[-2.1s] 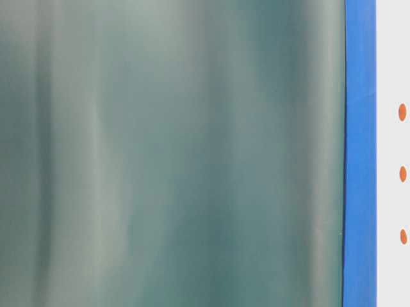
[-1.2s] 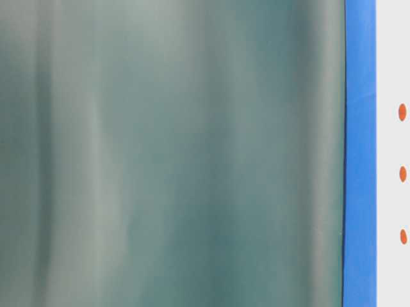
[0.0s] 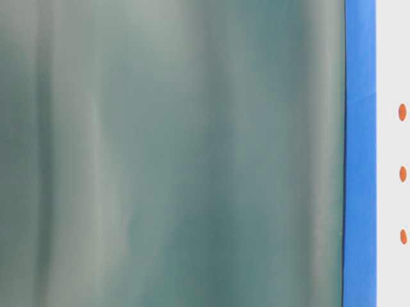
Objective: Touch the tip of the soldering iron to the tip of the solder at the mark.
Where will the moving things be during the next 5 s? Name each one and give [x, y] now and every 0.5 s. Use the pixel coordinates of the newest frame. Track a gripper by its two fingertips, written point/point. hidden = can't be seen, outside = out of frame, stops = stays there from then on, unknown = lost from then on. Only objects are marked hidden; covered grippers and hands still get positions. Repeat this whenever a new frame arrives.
red-handled soldering iron: hidden hidden hidden hidden [373, 53] [343, 54] [335, 60] [331, 65] [334, 73] [349, 107] [370, 129]
yellow solder wire: hidden hidden hidden hidden hidden [362, 268] [369, 278] [391, 283] [403, 274] stops
left gripper: outside outside outside outside outside [345, 303]/[348, 306] [354, 303]/[357, 306] [378, 300]/[381, 306] [388, 301]/[391, 306] stops
right gripper: outside outside outside outside outside [349, 10]/[346, 7] [343, 26]/[340, 20] [340, 36]/[337, 29] [343, 46]/[340, 39] [360, 88]/[357, 82] [382, 111]/[379, 104]

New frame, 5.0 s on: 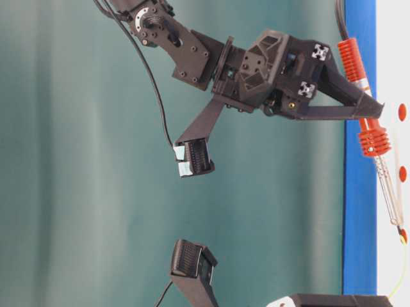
red-handled soldering iron: [370, 129] [372, 128] [372, 128] [372, 128] [372, 128] [372, 128] [339, 110] [324, 65] [327, 63] [337, 59] [342, 61]
yellow solder wire: [403, 271] [403, 271] [403, 271] [403, 272] [404, 272] [360, 289] [357, 294] [364, 292] [363, 255] [364, 238] [369, 238]
left gripper: [386, 298]/[391, 305] [386, 298]/[391, 305] [386, 299]/[391, 306] [387, 299]/[391, 306] [387, 301]/[391, 306] outside outside outside [365, 254]/[369, 263] [379, 221]/[383, 231] [386, 222]/[390, 232]
right gripper: [382, 111]/[379, 104] [384, 109]/[381, 102] [384, 109]/[381, 102] [384, 109]/[381, 102] [384, 109]/[381, 102] [384, 109]/[381, 102] [349, 91]/[347, 85] [334, 37]/[332, 31] [336, 33]/[334, 26] [346, 25]/[344, 19] [351, 27]/[349, 21]

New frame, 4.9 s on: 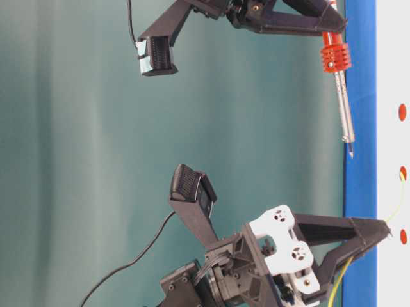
red-handled soldering iron: [336, 59] [365, 65] [379, 68] [379, 70] [379, 70] [379, 70] [379, 70] [379, 70] [367, 68] [337, 52] [338, 38]
yellow solder wire: [369, 238] [371, 239] [371, 239] [372, 240] [372, 240] [372, 240] [373, 244] [358, 255] [343, 263] [340, 261] [336, 244]
left gripper: [386, 222]/[389, 232] [388, 223]/[391, 232] [388, 223]/[391, 232] [389, 224]/[393, 233] [389, 224]/[393, 234] [389, 224]/[393, 234] [389, 229]/[393, 239] [353, 268]/[358, 277] [324, 294]/[330, 303] [321, 292]/[327, 301] [327, 263]/[332, 272]
right gripper: [345, 26]/[343, 19] [374, 32]/[372, 26] [389, 36]/[388, 30] [390, 41]/[388, 35] [390, 41]/[388, 35] [390, 41]/[388, 35] [390, 41]/[388, 35] [390, 41]/[388, 35] [377, 38]/[375, 32] [347, 13]/[344, 6] outside

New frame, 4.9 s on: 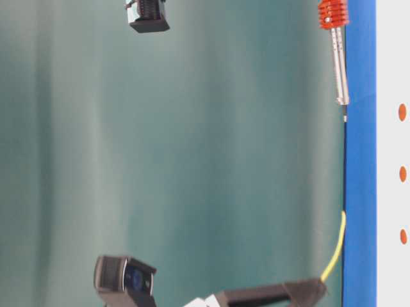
red-handled soldering iron: [337, 38] [343, 35] [357, 35] [372, 35] [384, 35] stops
yellow solder wire: [337, 251] [333, 210] [340, 206] [348, 202] [353, 199] [351, 197] [350, 195] [351, 195] [354, 197] stops
left gripper: [321, 279]/[326, 289] [356, 180]/[361, 189] [367, 173]/[372, 182] [379, 166]/[383, 174] [387, 159]/[391, 168] [385, 157]/[388, 165] [383, 155]/[387, 163] [384, 155]/[388, 163] [387, 157]/[391, 166] stops

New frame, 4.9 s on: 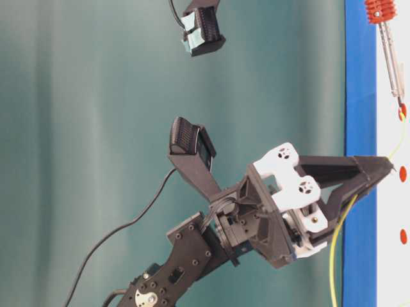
red-handled soldering iron: [386, 36] [386, 36] [386, 36] [385, 37] [380, 38] [344, 37] [285, 32] [274, 36] hidden hidden hidden
yellow solder wire: [355, 199] [355, 199] [355, 199] [330, 220] [310, 237] [311, 240] [323, 244] [337, 270] hidden hidden hidden
left gripper: [388, 159]/[393, 167] [388, 159]/[393, 167] [388, 159]/[393, 167] [346, 199]/[351, 208] [312, 234]/[317, 243] [307, 247]/[314, 257] [306, 269]/[313, 278] outside outside outside outside

